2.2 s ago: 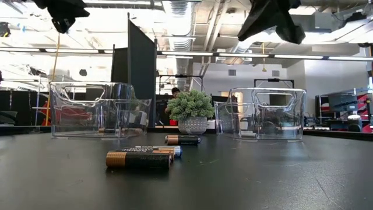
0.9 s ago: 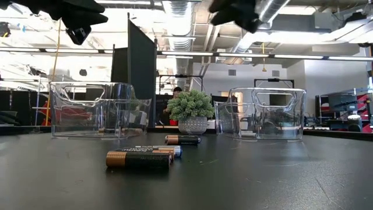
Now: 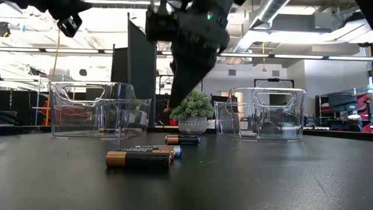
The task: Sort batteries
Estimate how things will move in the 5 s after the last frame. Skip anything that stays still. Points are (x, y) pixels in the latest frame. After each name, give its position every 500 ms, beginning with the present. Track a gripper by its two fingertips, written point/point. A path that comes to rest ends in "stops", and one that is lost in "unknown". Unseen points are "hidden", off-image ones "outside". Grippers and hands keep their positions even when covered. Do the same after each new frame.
black and copper Duracell battery: (183, 140) (183, 140) (183, 140) (183, 140) (183, 140) (183, 140) (183, 140) (184, 140) (187, 140) (191, 141) (196, 106)
left gripper: (93, 6)/(87, 1) (88, 15)/(82, 5) (94, 26)/(91, 15) (122, 62)/(122, 54) (156, 93)/(160, 89) (180, 102)/(185, 97) (182, 112)/(188, 107) (186, 140)/(191, 137) (186, 147)/(190, 144) (188, 147)/(191, 145) (191, 110)/(196, 108)
right gripper: (171, 109)/(169, 106) (175, 125)/(171, 121) (180, 119)/(176, 114) (209, 77)/(202, 70) (265, 22)/(262, 14) (309, 15)/(306, 10) (325, 29)/(321, 25) (329, 36)/(324, 33) (325, 38)/(321, 34) stops

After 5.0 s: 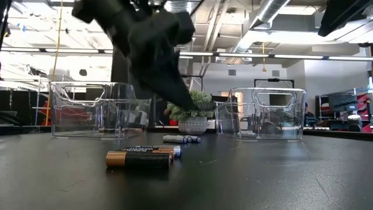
black and copper Duracell battery: (196, 106) (150, 57) (133, 88) (116, 118) (109, 131) stops
silver and blue battery: (175, 139) (175, 139) (175, 139) (175, 139) (175, 139) (175, 139) (175, 139) (175, 139) (175, 139) (174, 139) (144, 141)
silver and blue battery: (181, 139) (181, 139) (181, 139) (181, 139) (181, 139) (181, 139) (181, 139) (181, 139) (181, 139) (180, 139) (167, 139)
left gripper: (191, 110)/(196, 108) (149, 60)/(156, 58) (130, 91)/(136, 89) (111, 122)/(117, 120) (106, 133)/(112, 131) (109, 116)/(114, 114) (110, 79)/(115, 75) (109, 61)/(112, 53) (107, 53)/(110, 43) stops
right gripper: (323, 37)/(318, 34) (311, 38)/(307, 29) (290, 47)/(283, 38) (269, 55)/(260, 47) (259, 58)/(249, 52) (245, 53)/(235, 46) (213, 38)/(205, 28) (196, 70)/(188, 63) (194, 111)/(185, 108) (199, 135)/(188, 135) (193, 139)/(182, 140)

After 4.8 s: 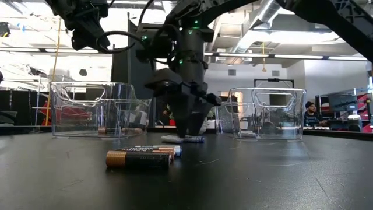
silver and blue battery: (172, 139) (101, 143) hidden hidden hidden hidden hidden hidden hidden hidden hidden
silver and blue battery: (177, 139) (159, 139) (155, 139) stops
silver and blue battery: (194, 139) (193, 139) (194, 139) (195, 139) (195, 139) (195, 139) (200, 139) (204, 139) (205, 138) (201, 135) (199, 117)
right gripper: (193, 139)/(182, 138) (193, 139)/(182, 141) (194, 136)/(184, 137) (195, 134)/(186, 135) (193, 136)/(185, 136) (192, 138)/(184, 138) (198, 140)/(188, 140) (202, 140)/(192, 140) (204, 138)/(195, 139) (201, 134)/(194, 137) (199, 116)/(193, 119)

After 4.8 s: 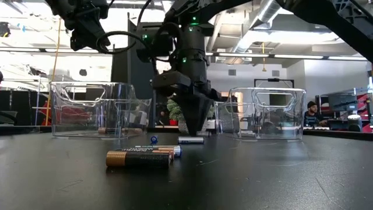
silver and blue battery: (199, 133) (199, 93) (208, 58) (223, 77) (242, 102) (251, 126) (251, 133) stops
left gripper: (107, 54)/(110, 44) (107, 54)/(110, 44) (107, 54)/(110, 44) (102, 57)/(105, 50) stops
right gripper: (199, 132)/(193, 136) (200, 91)/(194, 95) (209, 56)/(204, 59) (225, 75)/(220, 78) (244, 101)/(240, 103) (253, 125)/(248, 127) (254, 131)/(248, 132) (251, 104)/(243, 102) (230, 62)/(225, 56) (196, 66)/(193, 61) (192, 105)/(188, 103)

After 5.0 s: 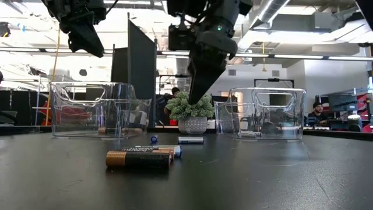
silver and blue battery: (191, 140) (191, 140) (191, 140) (191, 140) (191, 141) (185, 112) (186, 83) (219, 70) (248, 108) (247, 128) (247, 132)
right gripper: (192, 105)/(188, 103) (184, 124)/(180, 122) (191, 130)/(186, 128) (191, 138)/(187, 135) (190, 146)/(188, 143) (185, 116)/(182, 113) (187, 86)/(184, 83) (219, 71)/(216, 70) (249, 108)/(245, 110) (250, 128)/(244, 129) (250, 128)/(243, 128)

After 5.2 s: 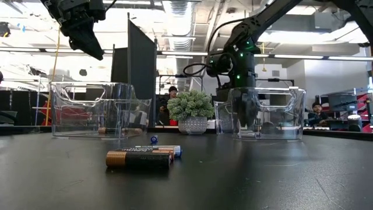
silver and blue battery: (247, 133) (250, 134) (254, 134) (257, 134) (261, 134) stops
left gripper: (101, 60)/(104, 53) (101, 60)/(104, 53) (101, 60)/(104, 53) (102, 73)/(105, 68) (103, 84)/(109, 81) (122, 75)/(138, 71) (158, 70)/(179, 65) (175, 84)/(201, 80) (174, 105)/(204, 101) (156, 119)/(188, 119) (150, 126)/(182, 127)
right gripper: (251, 128)/(242, 128) (251, 97)/(242, 96) (245, 76)/(238, 72) (249, 80)/(242, 77) (253, 81)/(245, 78) (273, 75)/(267, 71) (299, 70)/(295, 65) (312, 67)/(308, 63) (316, 68)/(313, 65) stops

